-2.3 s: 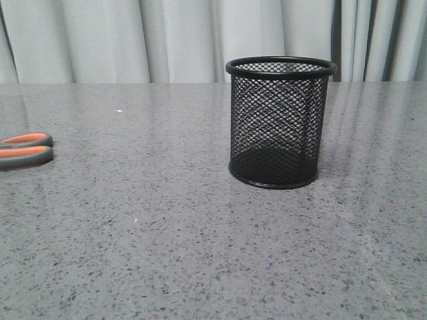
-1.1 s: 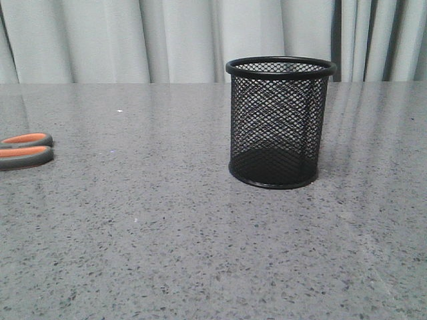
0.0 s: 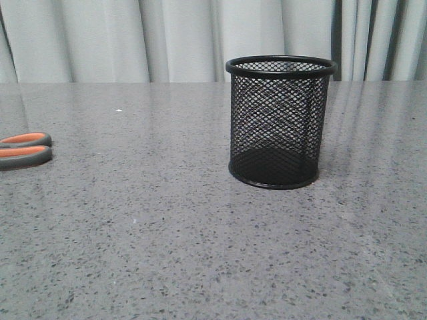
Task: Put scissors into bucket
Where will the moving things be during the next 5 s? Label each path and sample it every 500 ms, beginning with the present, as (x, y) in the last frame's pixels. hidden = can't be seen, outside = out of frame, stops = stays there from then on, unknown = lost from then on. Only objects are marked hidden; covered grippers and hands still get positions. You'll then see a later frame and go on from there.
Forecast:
grey and orange scissors: (20, 151) (20, 151) (20, 151) (20, 151) (20, 151) (20, 151) (20, 151) (20, 151) (20, 153) (22, 79) hidden

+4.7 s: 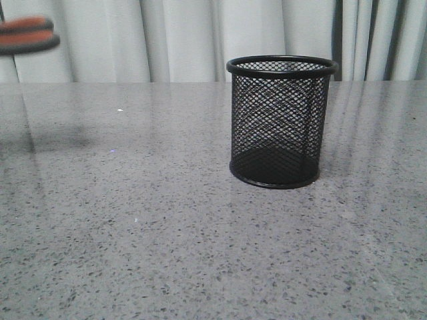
grey and orange scissors: (23, 37) hidden hidden hidden hidden hidden hidden (304, 12) (330, 32) (326, 43) (322, 54)

